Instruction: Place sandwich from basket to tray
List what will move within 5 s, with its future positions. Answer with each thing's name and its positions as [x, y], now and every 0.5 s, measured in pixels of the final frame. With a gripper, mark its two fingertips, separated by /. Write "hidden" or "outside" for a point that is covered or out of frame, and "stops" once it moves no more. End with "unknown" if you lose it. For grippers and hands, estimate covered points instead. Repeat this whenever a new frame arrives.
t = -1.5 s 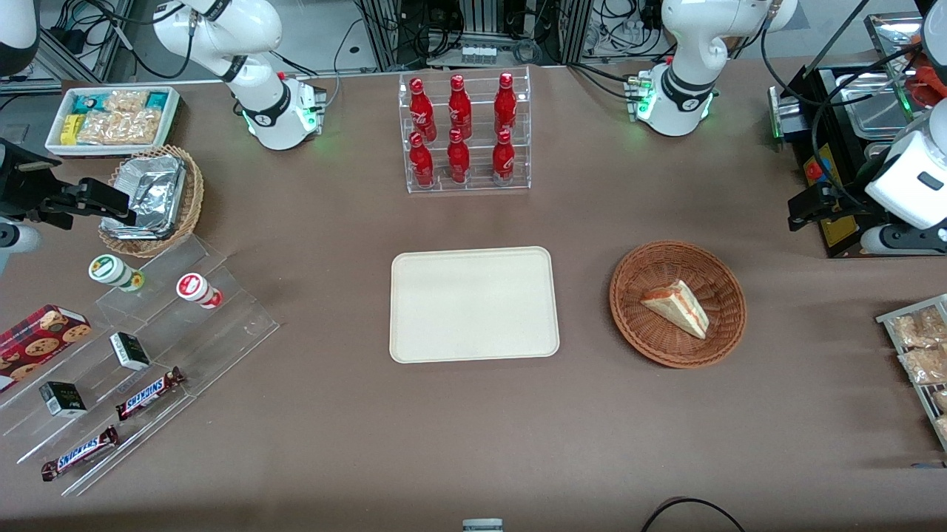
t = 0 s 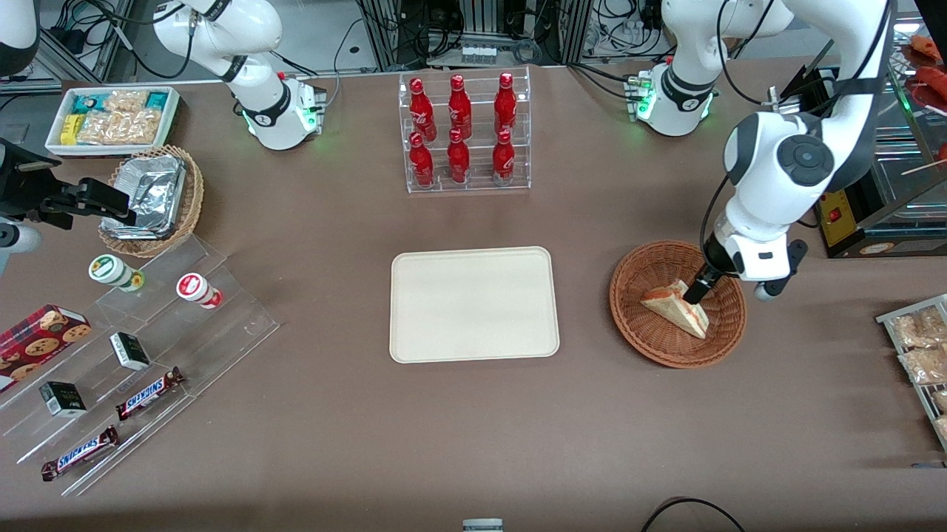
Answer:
triangular sandwich: [678, 307] [678, 307] [671, 308] [664, 308] [657, 309] [536, 302] [512, 302] [493, 302] [474, 303] stops
right gripper: [690, 299]/[697, 293] [678, 310]/[691, 300] [670, 308]/[684, 298] [663, 306]/[677, 296] [656, 304]/[671, 294] [526, 295]/[544, 290] [501, 295]/[520, 292] [482, 296]/[502, 294] [463, 297]/[484, 297] [560, 274]/[580, 274] [667, 250]/[686, 250]

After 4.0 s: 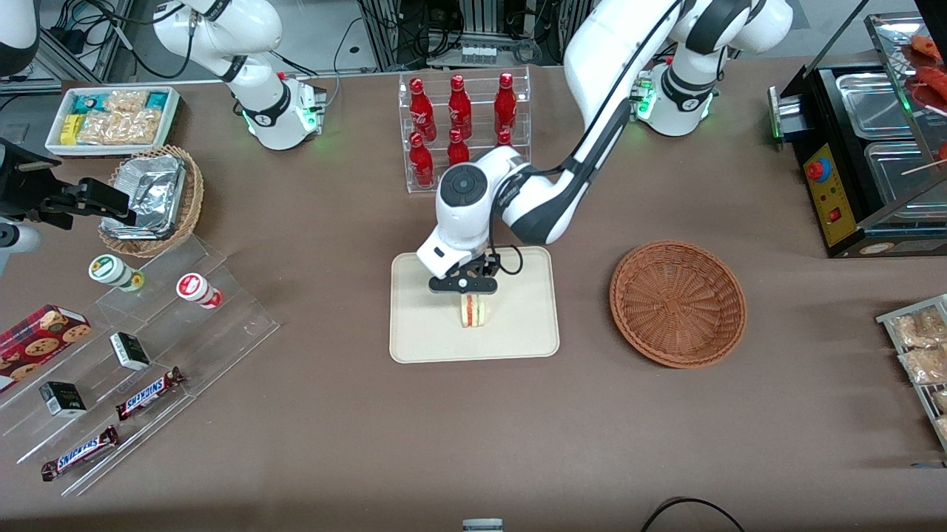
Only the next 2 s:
right gripper: [462, 297]/[482, 297] [569, 272]/[589, 272] [676, 248]/[695, 248] outside outside

